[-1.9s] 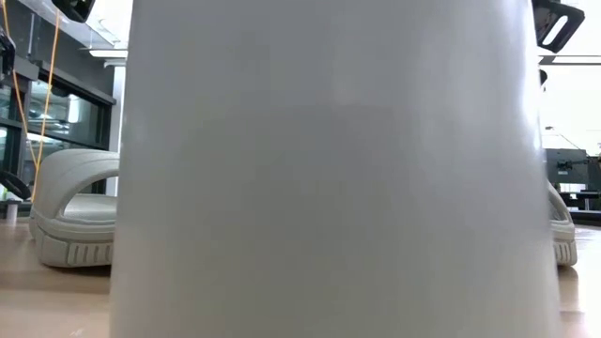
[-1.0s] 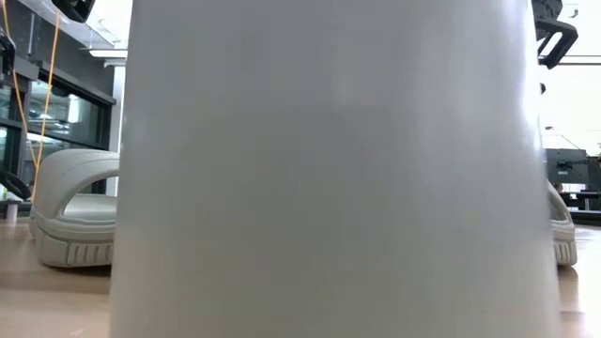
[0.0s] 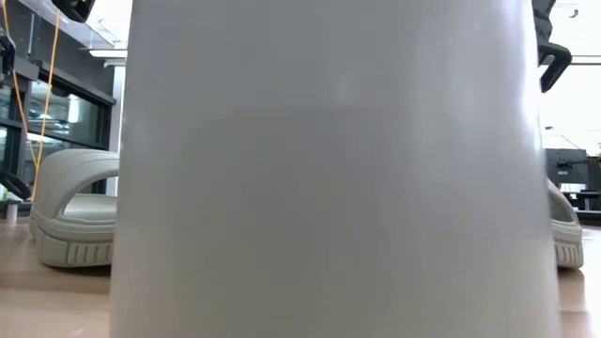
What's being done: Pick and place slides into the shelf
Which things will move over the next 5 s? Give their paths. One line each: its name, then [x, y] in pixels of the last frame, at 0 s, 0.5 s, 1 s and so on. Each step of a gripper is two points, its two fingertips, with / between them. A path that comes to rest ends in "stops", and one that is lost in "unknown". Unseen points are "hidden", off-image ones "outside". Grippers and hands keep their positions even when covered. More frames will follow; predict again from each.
white slide sandal: [512, 212] [512, 210] [527, 212] [520, 209] [513, 207] [501, 203] [485, 180] hidden hidden hidden hidden
right gripper: [470, 183]/[485, 186] [470, 182]/[485, 185] [479, 182]/[494, 185] [477, 178]/[492, 181] [475, 175]/[490, 177] [471, 171]/[486, 174] [460, 150]/[475, 153] [427, 108]/[442, 111] outside outside outside

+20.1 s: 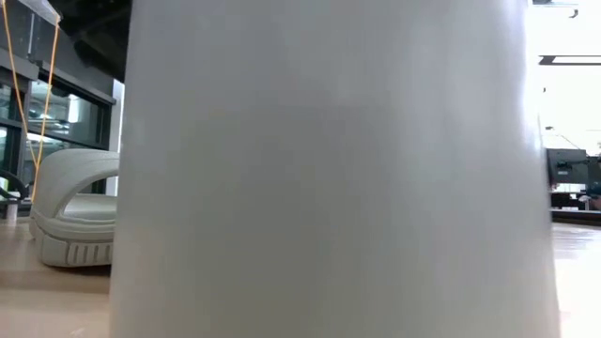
white slide sandal: [96, 209] [96, 209] [96, 209] [96, 209] [96, 209] [96, 209] [103, 209] [103, 209] [103, 209] [83, 212] [82, 213]
left gripper: [167, 117]/[199, 99] [150, 167]/[184, 150] [139, 173]/[176, 160] [128, 179]/[167, 169] [126, 182]/[159, 173] [126, 184]/[149, 175] [130, 180]/[146, 174] [130, 185]/[146, 179] [130, 186]/[146, 179] [128, 185]/[145, 178] [134, 185]/[149, 178]

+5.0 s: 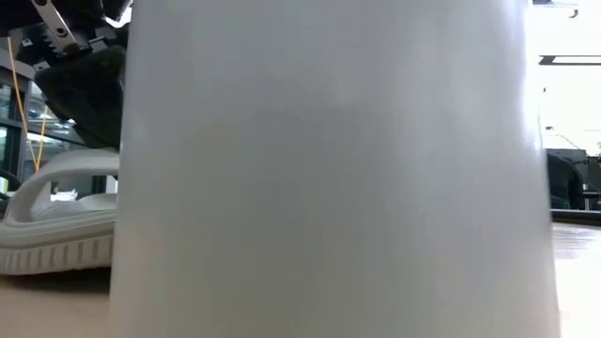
white slide sandal: [82, 213] [120, 193] [162, 140] [171, 101] hidden hidden hidden hidden hidden hidden hidden
left gripper: [134, 185]/[149, 178] [152, 164]/[167, 158] [168, 111]/[183, 106] [177, 75]/[192, 69] outside outside outside outside outside outside outside

